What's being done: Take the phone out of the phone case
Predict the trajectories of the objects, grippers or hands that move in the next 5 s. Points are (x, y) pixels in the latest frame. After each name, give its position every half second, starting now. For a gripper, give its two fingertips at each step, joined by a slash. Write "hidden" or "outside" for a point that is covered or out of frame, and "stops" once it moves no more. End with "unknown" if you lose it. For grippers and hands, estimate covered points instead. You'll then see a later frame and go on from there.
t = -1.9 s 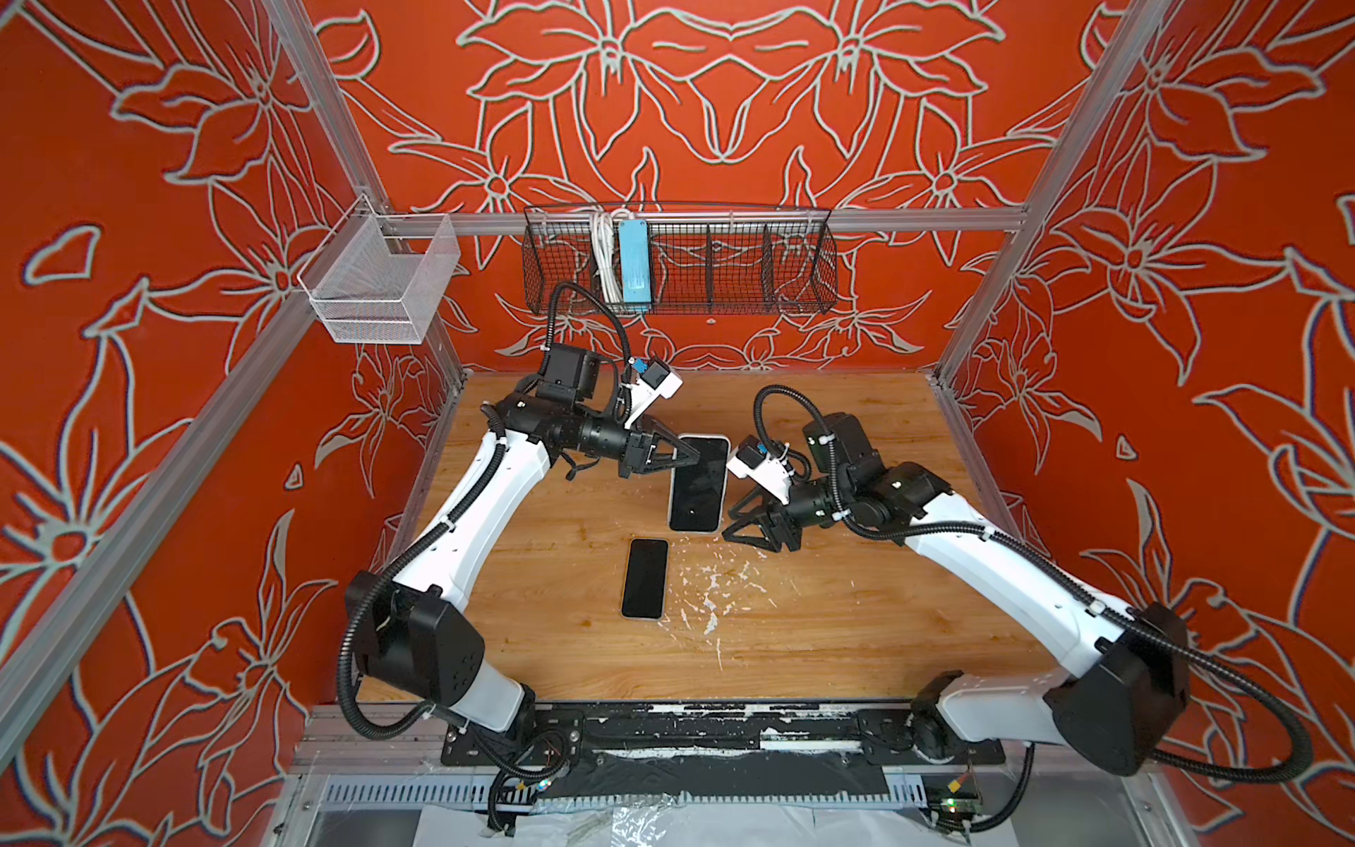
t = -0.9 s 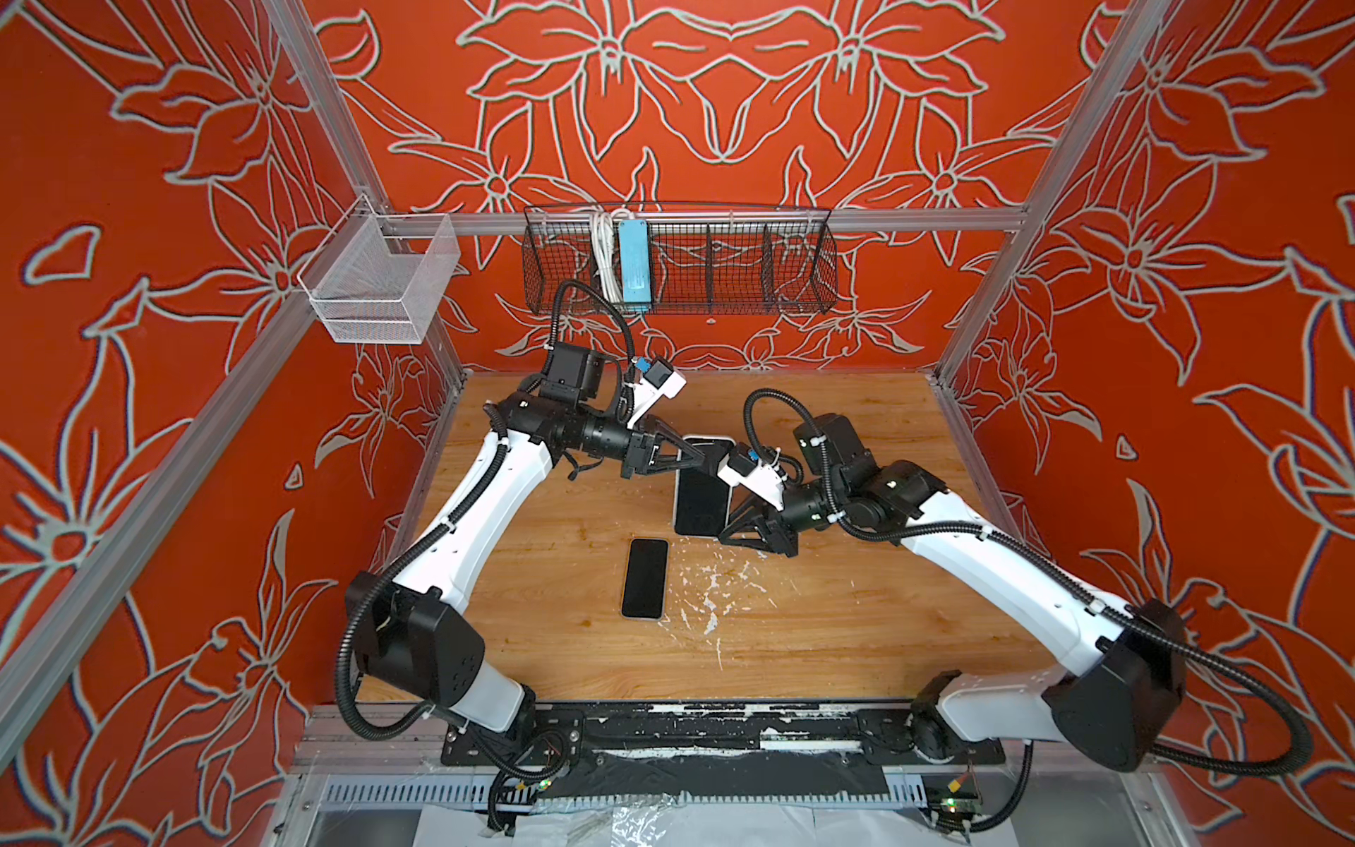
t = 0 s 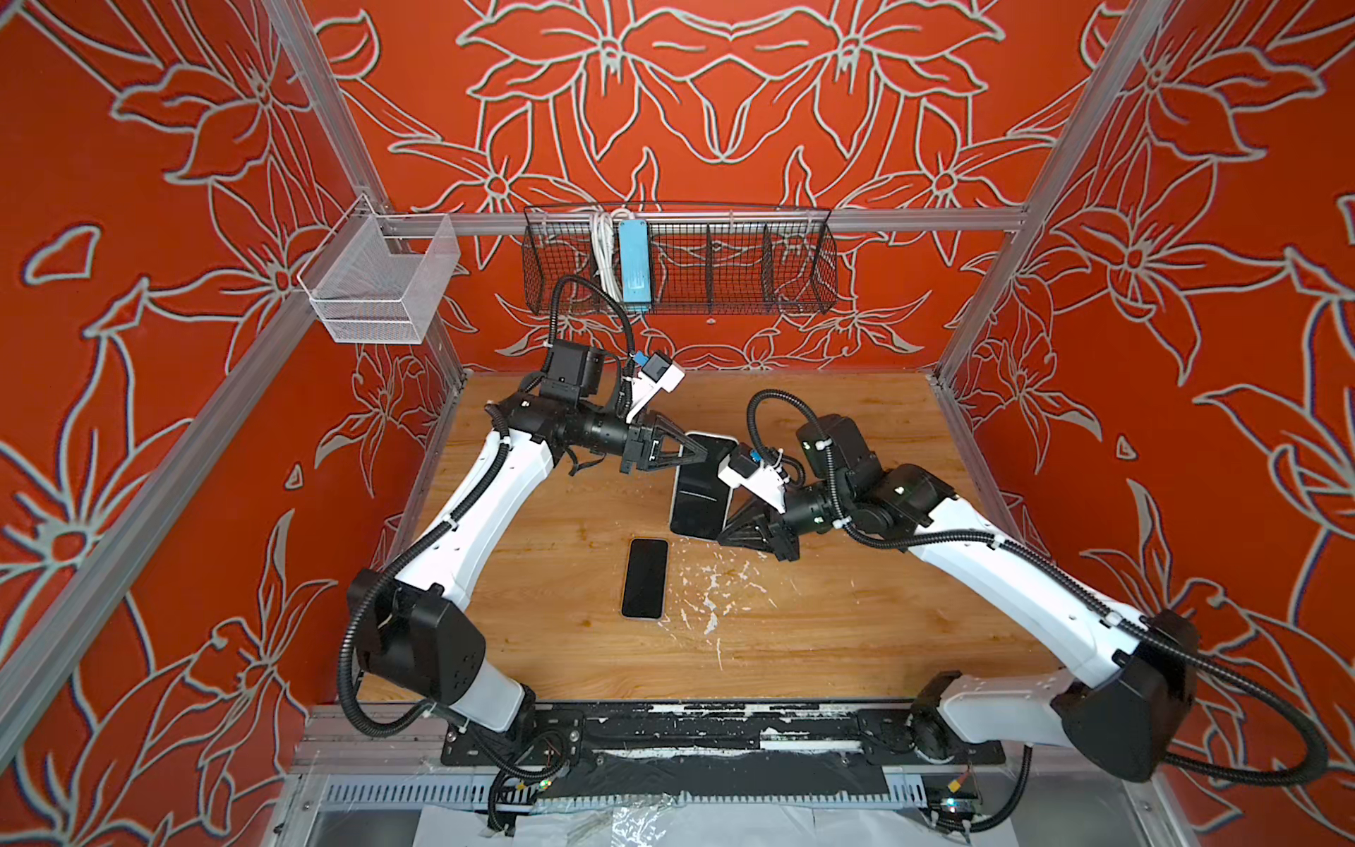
dark-screen phone: (703, 485) (705, 486) (706, 487) (708, 485) (711, 481) (714, 470) (711, 445) (702, 437) (692, 430) stops
light blue phone case: (703, 485) (705, 486) (706, 487) (708, 485) (711, 481) (714, 470) (711, 445) (702, 437) (692, 430) stops
robot's left gripper: (705, 453)/(705, 455) (717, 451)/(716, 452) (726, 452)/(725, 454) (728, 452)/(727, 454) (729, 448)/(729, 450) (729, 435)/(730, 437) (719, 407)/(720, 408) (682, 404)/(684, 403) (669, 403)/(669, 401) stops
robot's right gripper: (717, 541)/(718, 536) (710, 545)/(711, 539) (707, 542)/(708, 536) (710, 529)/(712, 523) (713, 521)/(716, 516) (714, 518)/(720, 507) (730, 502)/(745, 482) (755, 498)/(792, 484) (754, 489)/(773, 491) (731, 484)/(742, 487) (722, 471)/(730, 473)

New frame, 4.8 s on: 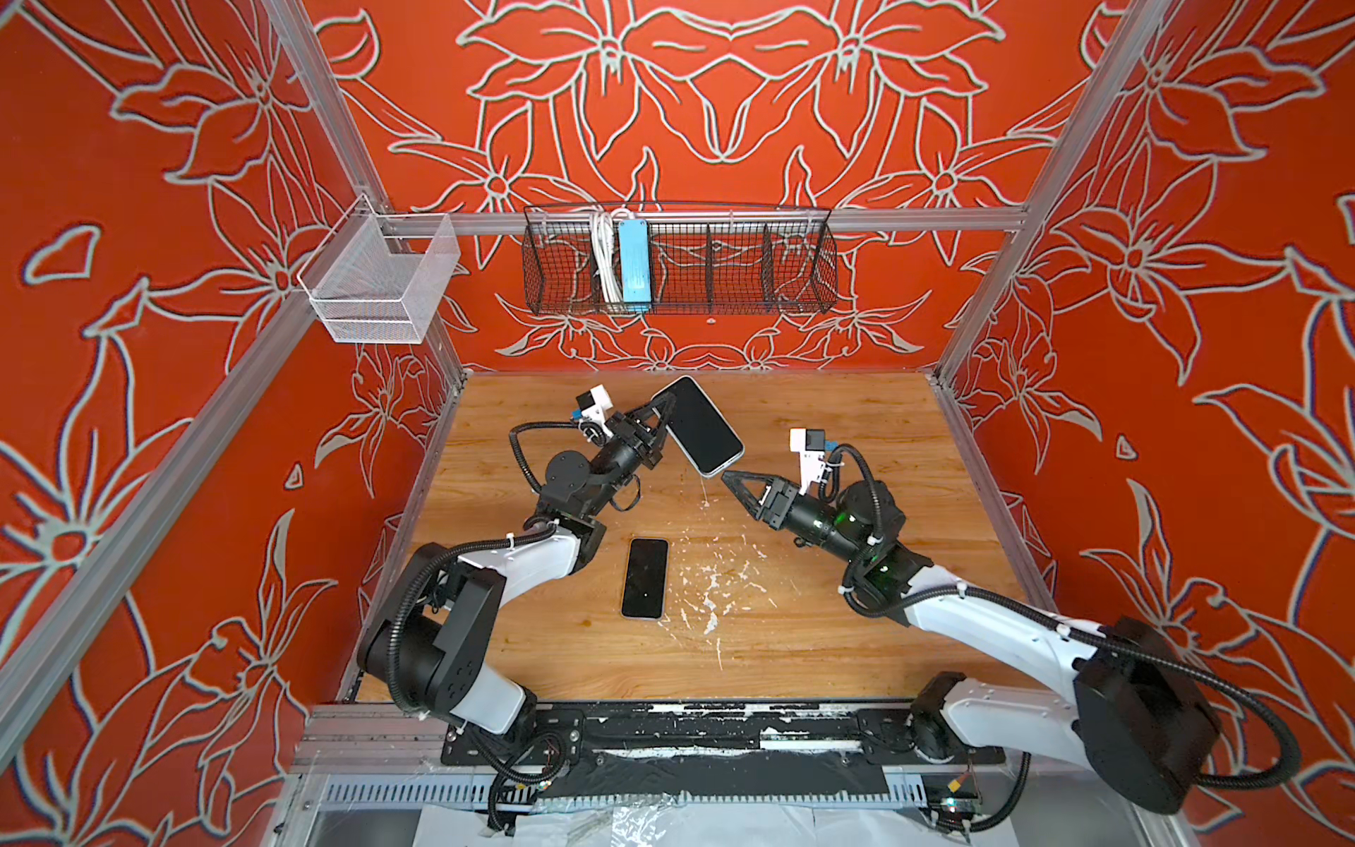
robot's right gripper: (724, 475)/(733, 477) (720, 469)/(727, 470) (722, 459)/(726, 460) (729, 452)/(732, 454) (736, 451)/(738, 453) (733, 452)/(733, 453) (733, 449)/(733, 450) stops

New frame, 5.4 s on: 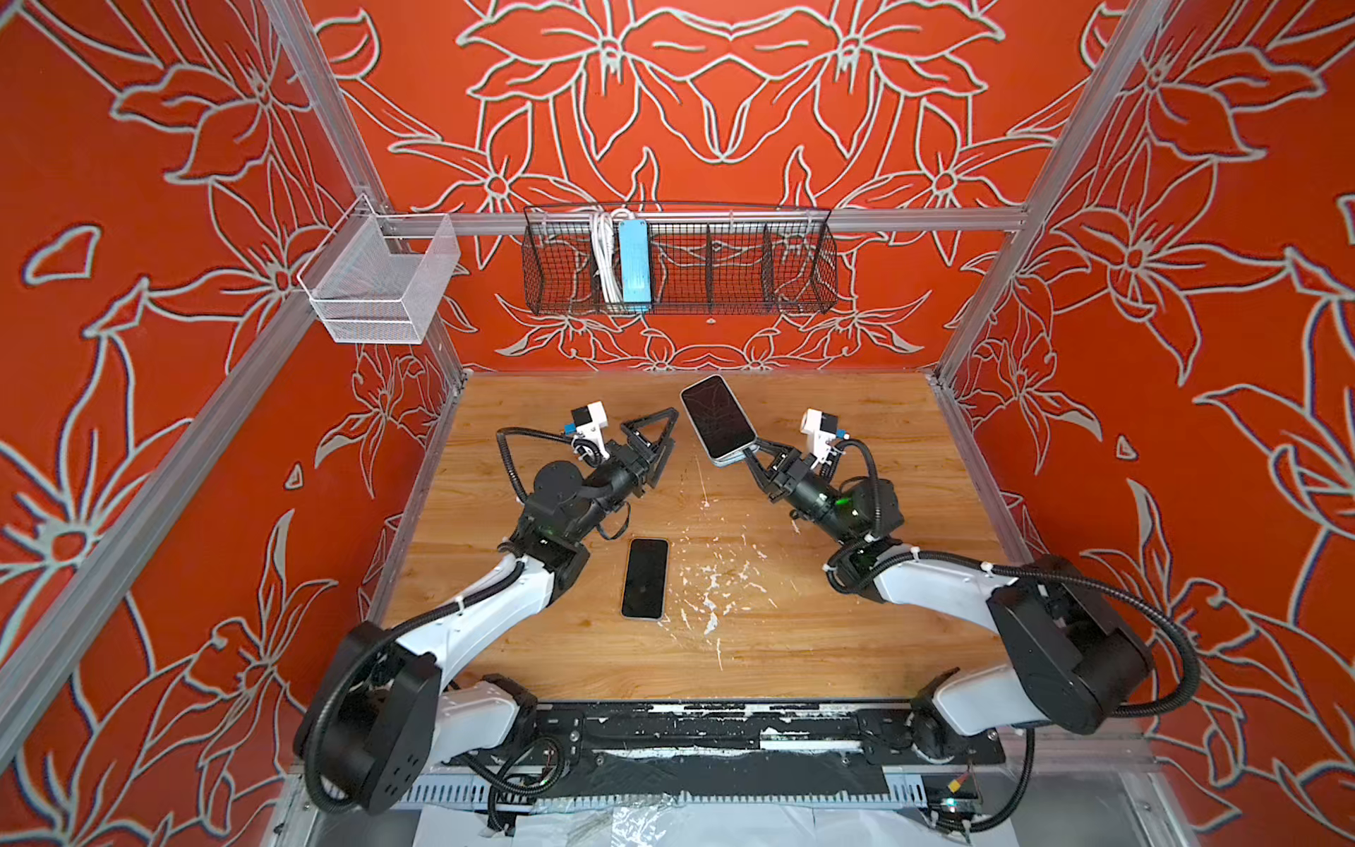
dark-screen phone: (718, 417) (702, 425) (687, 428) (681, 429) stops
light blue phone case: (720, 419) (705, 429) (689, 432) stops
robot's left gripper: (672, 439)/(675, 414) (662, 466)/(656, 426) (676, 478)/(666, 432) (684, 481)/(675, 433) (689, 472)/(679, 427) (690, 468)/(682, 427) (689, 465)/(684, 434) (686, 461)/(682, 439) (682, 451)/(681, 446) stops
robot's right gripper: (740, 438)/(738, 439) (723, 447)/(722, 448) (701, 448)/(701, 449) (698, 450)/(698, 452) stops

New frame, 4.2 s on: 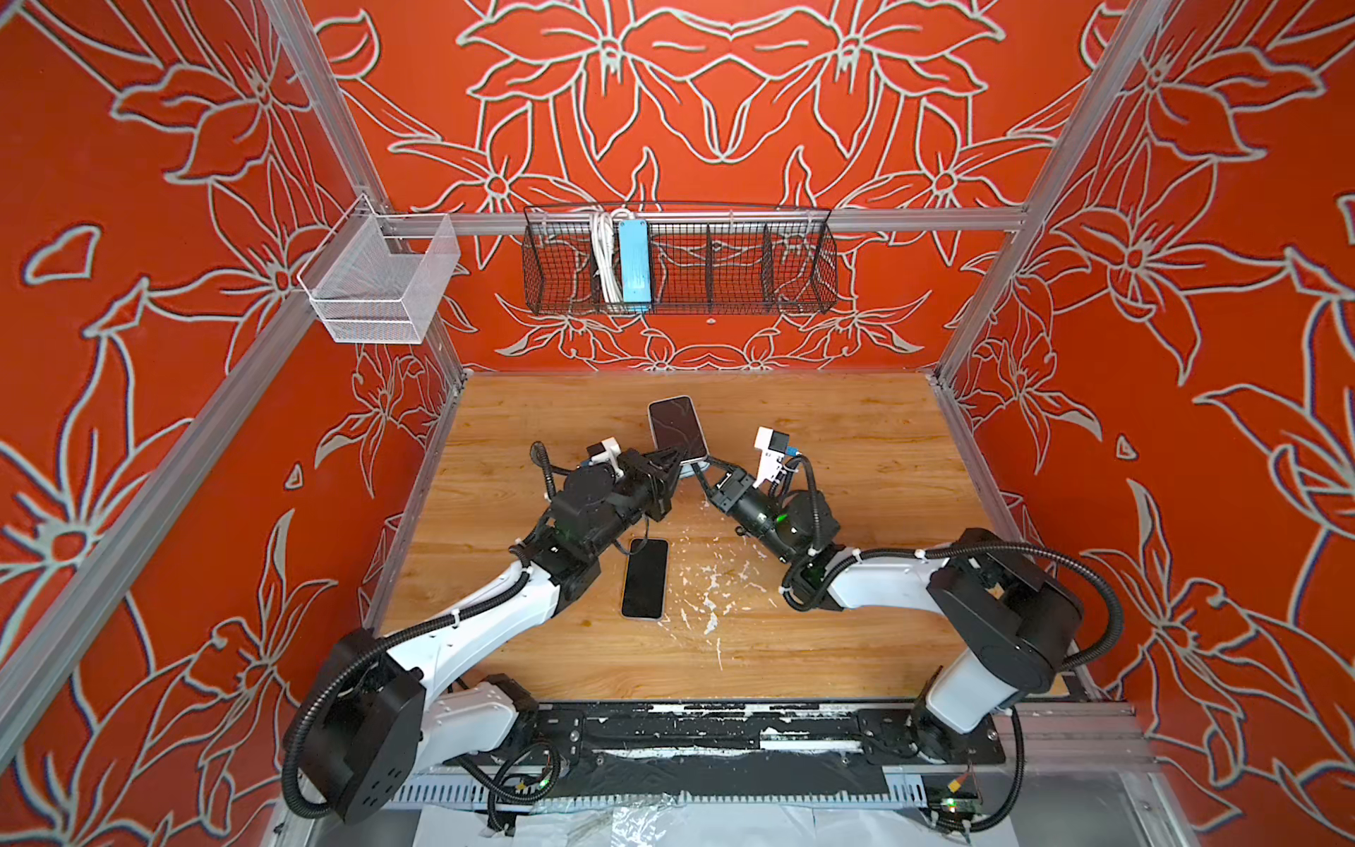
dark-screen phone: (677, 430) (677, 425) (677, 418) (675, 413) (664, 407) (657, 408) (655, 409) (657, 413) (658, 415) (661, 415) (688, 435)
light blue phone case: (680, 436) (680, 435) (684, 441) (719, 454) (809, 480) (848, 500) stops
robot's right gripper: (689, 456)/(690, 457) (693, 452)/(694, 453) (693, 465)/(695, 467) (728, 478)/(730, 479) (833, 489)/(836, 492) (860, 531)/(863, 534) (863, 510)/(865, 513) (868, 515)/(871, 518) (869, 516)/(877, 528) (886, 507)/(902, 527) (886, 505)/(921, 537)

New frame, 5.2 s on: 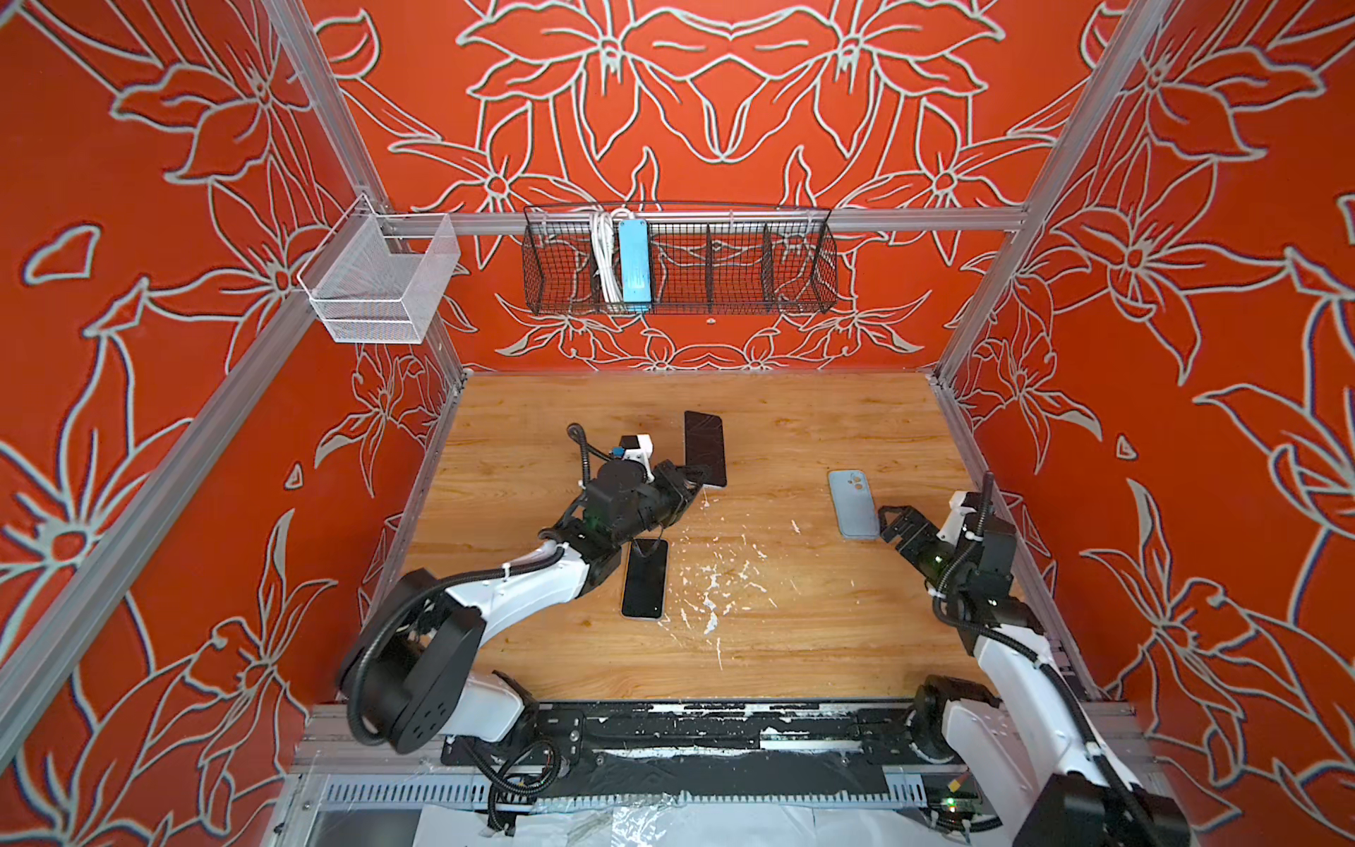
dark-screen phone: (705, 449) (725, 464) (734, 483) (740, 495) (741, 502) stops
robot's left gripper: (705, 471)/(706, 469) (729, 483)/(730, 481) (735, 507)/(736, 505) (743, 518)/(745, 516) (743, 521)/(748, 516) (740, 526)/(747, 519) (734, 534)/(743, 525) (730, 534)/(744, 523) (729, 534)/(743, 523) (716, 504)/(751, 490) (640, 528)/(693, 526)
robot's right gripper: (882, 510)/(917, 540) (875, 540)/(909, 572) (873, 547)/(907, 578) (873, 549)/(906, 580) (872, 550)/(905, 582) (872, 550)/(905, 582) (872, 550)/(905, 582) (873, 549)/(905, 581) (871, 550)/(904, 582) (864, 547)/(901, 576) (817, 539)/(866, 552)

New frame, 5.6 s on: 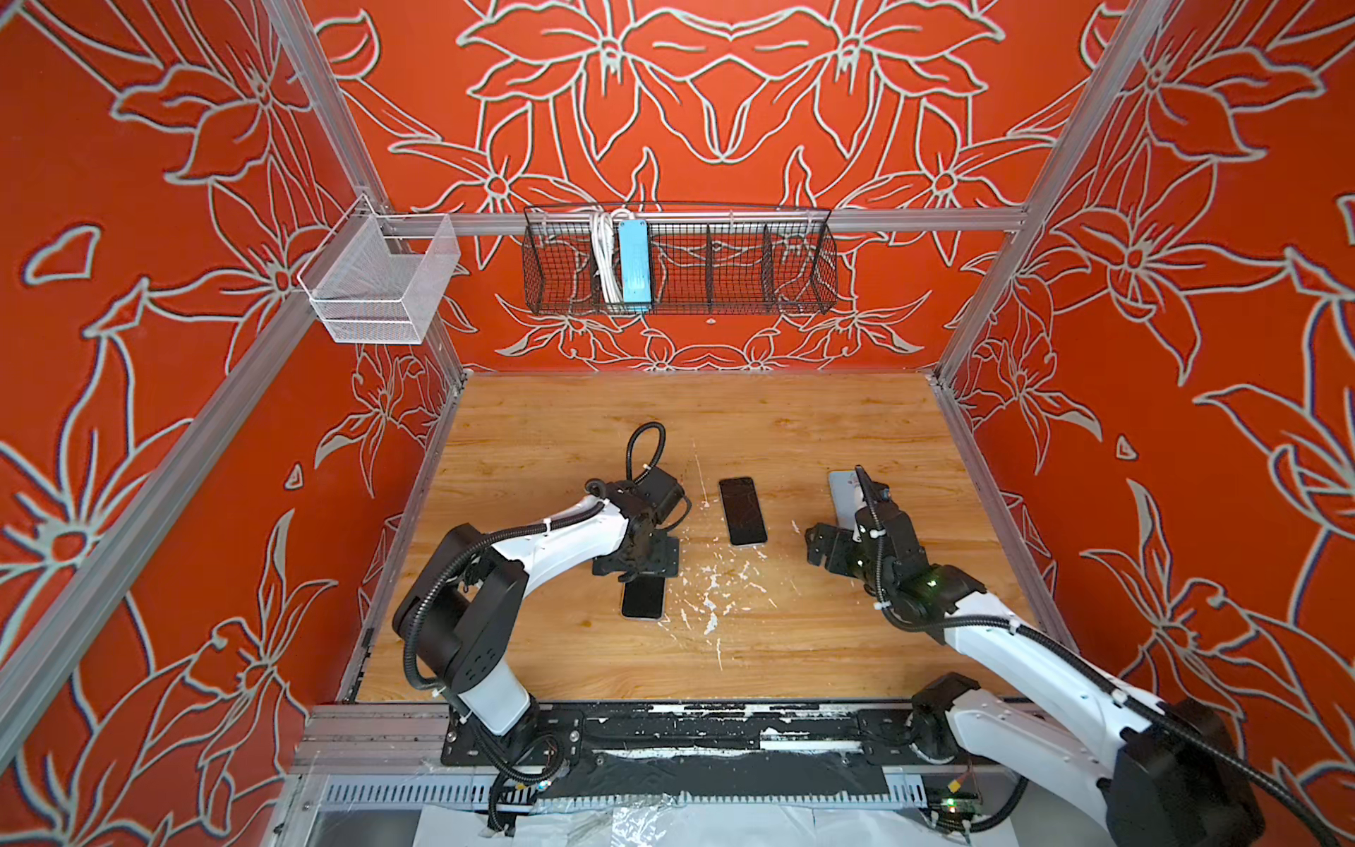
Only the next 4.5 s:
robot's right gripper: (808, 532)/(857, 543) (809, 536)/(858, 547) (808, 537)/(857, 548) (809, 537)/(857, 548) (809, 537)/(858, 549) (809, 537)/(858, 549) (809, 537)/(857, 549) (809, 537)/(857, 549) (810, 537)/(858, 549) (787, 542)/(829, 551)

